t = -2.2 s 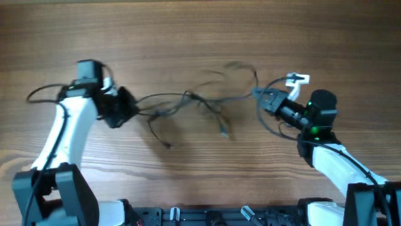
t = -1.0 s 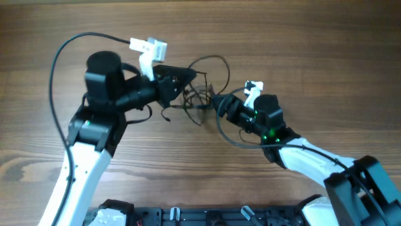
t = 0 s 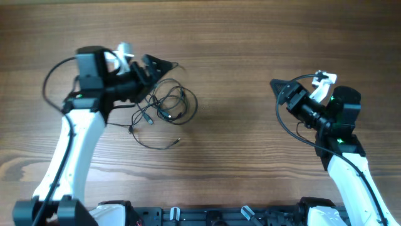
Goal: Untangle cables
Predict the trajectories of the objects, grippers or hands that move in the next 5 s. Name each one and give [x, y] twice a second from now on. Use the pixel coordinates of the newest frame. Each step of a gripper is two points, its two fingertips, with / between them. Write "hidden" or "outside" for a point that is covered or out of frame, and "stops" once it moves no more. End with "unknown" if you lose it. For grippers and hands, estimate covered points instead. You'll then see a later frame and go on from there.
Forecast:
thin black cable: [166, 97] [166, 97] [166, 97] [166, 96] [167, 93] [168, 91] [185, 80] [210, 66] [219, 68] [269, 74] [301, 77]
thin black cable: [160, 119] [160, 119] [160, 119] [161, 118] [162, 115] [163, 113] [165, 111] [168, 110] [177, 109] [212, 103] [232, 100]
thick black USB cable: [170, 106] [170, 106] [170, 106] [170, 105] [170, 103] [170, 101] [172, 100] [174, 101] [177, 99] [188, 91] [191, 88]
robot's left gripper: [156, 82]/[170, 65] [147, 87]/[162, 83] [148, 97]/[159, 99] [149, 99]/[154, 100] [149, 100]/[153, 101] [152, 86]/[152, 86] [189, 37]/[189, 37] [226, 29]/[226, 29] [194, 27]/[194, 27] [168, 72]/[184, 62] [209, 90]/[234, 88]
robot's right gripper: [272, 82]/[283, 92] [244, 93]/[258, 101] [244, 93]/[259, 102] [245, 93]/[260, 102] [245, 93]/[260, 102] [243, 94]/[258, 103] [212, 101]/[231, 103] [192, 91]/[212, 78] [190, 76]/[190, 76] [313, 37]/[314, 37] [349, 49]/[349, 49]

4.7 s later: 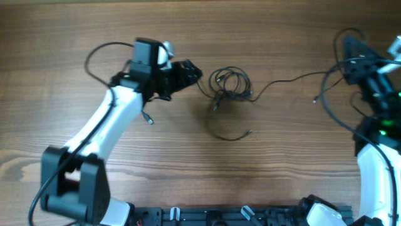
thin black cable: [298, 74] [302, 79] [329, 70] [363, 96] [382, 147] [382, 148] [382, 148] hidden hidden [399, 138] [399, 138]
thin black cable: [228, 100] [235, 100] [227, 100] [213, 102] [206, 104] stops
thick black USB cable: [194, 91] [190, 86] [187, 86] [184, 90] [180, 94] [180, 94] [177, 94] stops
robot's left gripper: [184, 84]/[204, 75] [211, 85]/[236, 91] [213, 96]/[213, 96] [170, 99]/[170, 99] [166, 99]/[166, 99] [169, 97]/[171, 97] [177, 96]/[179, 96] [177, 96]/[179, 96] [178, 96]/[180, 96] [178, 97]/[183, 96] [178, 96]/[187, 95]
robot's right gripper: [350, 38]/[350, 38] [345, 51]/[345, 51] [365, 35]/[365, 35] outside outside outside outside outside outside outside outside

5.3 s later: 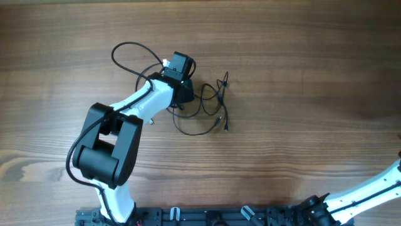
thin black cable: [400, 137] [400, 137] [398, 130] [388, 105] [388, 105] [388, 105] [388, 105] [388, 105] [388, 105] [388, 105] hidden
thin black cable: [207, 107] [207, 107] [207, 107] [207, 107] [207, 107] [207, 107] [207, 107] [207, 107] [207, 107] [208, 108] [227, 86]
robot's left gripper: [178, 96]/[187, 95] [179, 97]/[188, 96] [181, 96]/[189, 95] [182, 96]/[191, 94] [187, 95]/[196, 93] [139, 75]/[169, 64] [132, 84]/[162, 73] [136, 87]/[162, 70] [146, 89]/[171, 71] [175, 96]/[202, 85] [200, 105]/[216, 104]
robot's right gripper: outside outside outside outside [391, 53]/outside [230, 66]/[255, 70] [199, 109]/[211, 94] [205, 110]/[206, 109] [206, 113]/[206, 113] [214, 89]/[214, 89] [235, 79]/[236, 79]

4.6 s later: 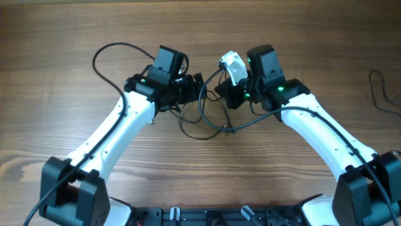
thin black cable: [208, 109] [232, 80] [257, 52] [281, 45] [349, 40] [364, 30] [360, 31] [381, 38] stops
thick black USB cable: [178, 98] [167, 91] [156, 84] [158, 83] [171, 90] [177, 94] [177, 93] [177, 91] [197, 97] [190, 96] [189, 95]
robot's left gripper: [180, 97]/[206, 90] [212, 110]/[216, 110] [134, 82]/[134, 82] [136, 102]/[137, 101] [162, 112]/[162, 112] [172, 107]/[172, 107] [172, 107]/[173, 107] [198, 88]/[198, 88] [226, 97]/[226, 97] [157, 92]/[176, 74] [131, 110]/[153, 91]
robot's right gripper: [217, 89]/[217, 89] [235, 79]/[235, 79] [333, 12]/[334, 12] outside outside outside outside [375, 13]/[400, 30] [335, 32]/[354, 49] [232, 62]/[256, 70] [198, 85]/[218, 75]

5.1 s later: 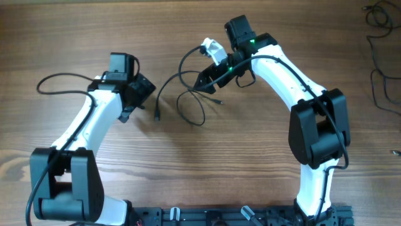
thick black USB cable: [189, 95] [191, 91] [193, 87] [289, 44] [322, 35] [316, 44] stops
robot's left gripper: [128, 111]/[148, 90] [129, 112]/[145, 88] [129, 118]/[146, 94] [132, 120]/[149, 96] [132, 120]/[149, 96] [132, 119]/[149, 95] [116, 85]/[143, 70] [84, 137]/[117, 126] [78, 179]/[110, 163] [79, 184]/[111, 171] [86, 139]/[115, 130]
robot's right gripper: [195, 88]/[211, 74] [191, 99]/[197, 79] [203, 82]/[203, 82] outside [312, 45]/[329, 44] outside [377, 24]/outside outside outside/[390, 8] [372, 10]/outside [388, 34]/outside

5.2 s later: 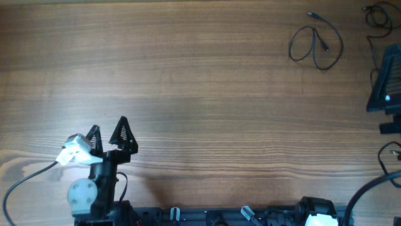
robot's left gripper: [97, 125]/[123, 117] [101, 121]/[130, 115] [104, 123]/[133, 117] [103, 122]/[134, 118] stops
robot's right gripper: [393, 45]/outside [397, 57]/outside outside outside outside outside outside [353, 131]/[377, 123] [296, 111]/[319, 111] [292, 113]/[314, 117] [288, 116]/[321, 114]

